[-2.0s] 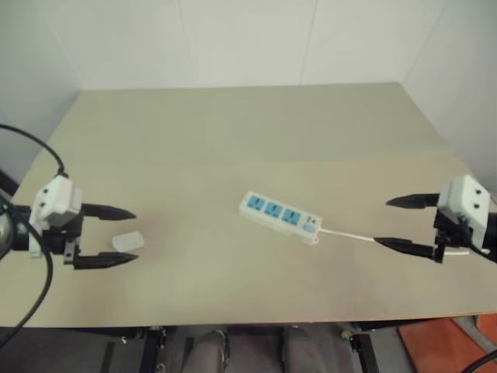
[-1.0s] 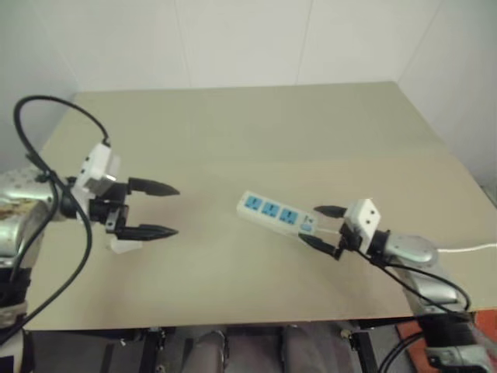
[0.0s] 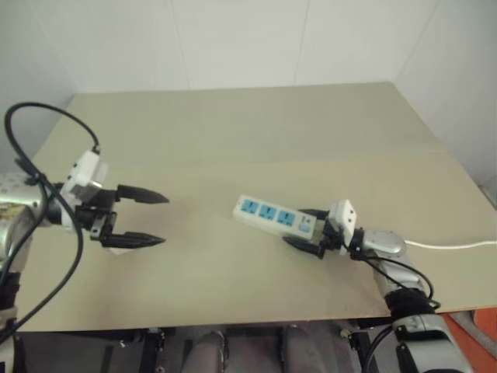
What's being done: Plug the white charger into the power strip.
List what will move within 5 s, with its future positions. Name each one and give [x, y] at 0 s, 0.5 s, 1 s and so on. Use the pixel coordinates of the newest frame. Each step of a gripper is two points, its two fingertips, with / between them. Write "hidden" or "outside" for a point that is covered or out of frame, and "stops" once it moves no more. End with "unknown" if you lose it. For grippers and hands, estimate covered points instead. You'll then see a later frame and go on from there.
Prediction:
white power strip with blue sockets: [274, 218] [274, 218] [273, 217] [263, 224] [250, 240] [241, 253] stops
white charger: [123, 245] [123, 245] [121, 246] [119, 247] [117, 248] [115, 248] [115, 248] [115, 248] [123, 246] [133, 242] [182, 236]
left gripper: [170, 201]/[166, 240] [167, 200]/[163, 239] [167, 199]/[162, 238] [150, 203]/[147, 241] [119, 213]/[116, 248] [105, 221]/[100, 255] [118, 228]/[113, 260] [124, 235]/[122, 268] [134, 235]/[134, 260] [144, 236]/[145, 251] [194, 229]/[193, 243]
right gripper: [297, 211]/[282, 237] [302, 211]/[290, 238] [301, 212]/[289, 238] [292, 216]/[282, 243] [279, 227]/[273, 256] [270, 235]/[268, 267] stops

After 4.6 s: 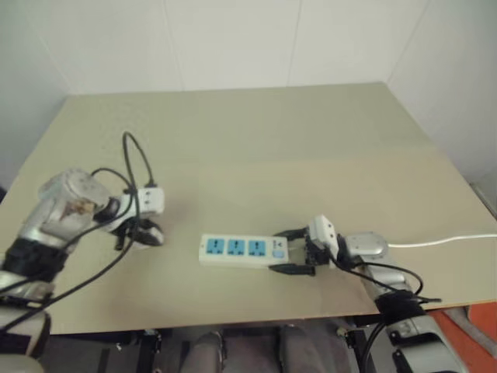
white power strip with blue sockets: [243, 251] [240, 250] [238, 250] [236, 249] stops
white charger: [149, 238] [190, 236] [230, 234] [256, 235] [258, 239] [258, 241] [254, 243] [249, 244] [246, 245] stops
left gripper: [162, 231]/[161, 245] [202, 228]/[201, 242] [242, 225]/[242, 239] [267, 227]/[268, 242] [269, 231]/[270, 245] [268, 233]/[268, 248] [264, 235]/[262, 250] [260, 236]/[259, 251] [255, 236]/[256, 252] stops
right gripper: [272, 235]/[268, 267] [270, 235]/[265, 266] [268, 234]/[263, 265] [266, 233]/[261, 265] [266, 233]/[261, 265] [266, 233]/[260, 265] [265, 234]/[260, 265] stops

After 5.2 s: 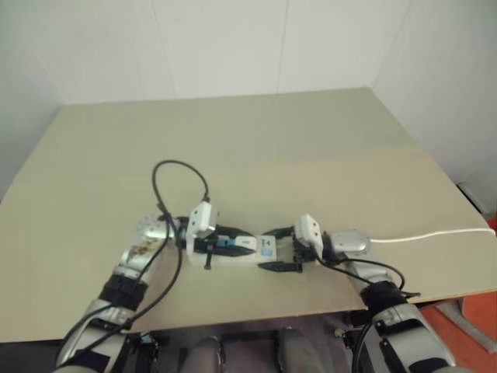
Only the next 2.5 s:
white power strip with blue sockets: [232, 249] [235, 250] [238, 249] [242, 247] stops
white charger: [245, 246] [247, 246] [251, 244] [256, 242] stops
left gripper: [256, 237]/[256, 252] [242, 237]/[242, 263] [224, 230]/[223, 264] [190, 222]/[190, 256] [159, 227]/[159, 262] [154, 233]/[155, 269]
right gripper: [261, 234]/[257, 265] [263, 234]/[259, 264] [267, 233]/[264, 264] [296, 223]/[295, 256] [348, 212]/[342, 244] [368, 211]/[358, 244]

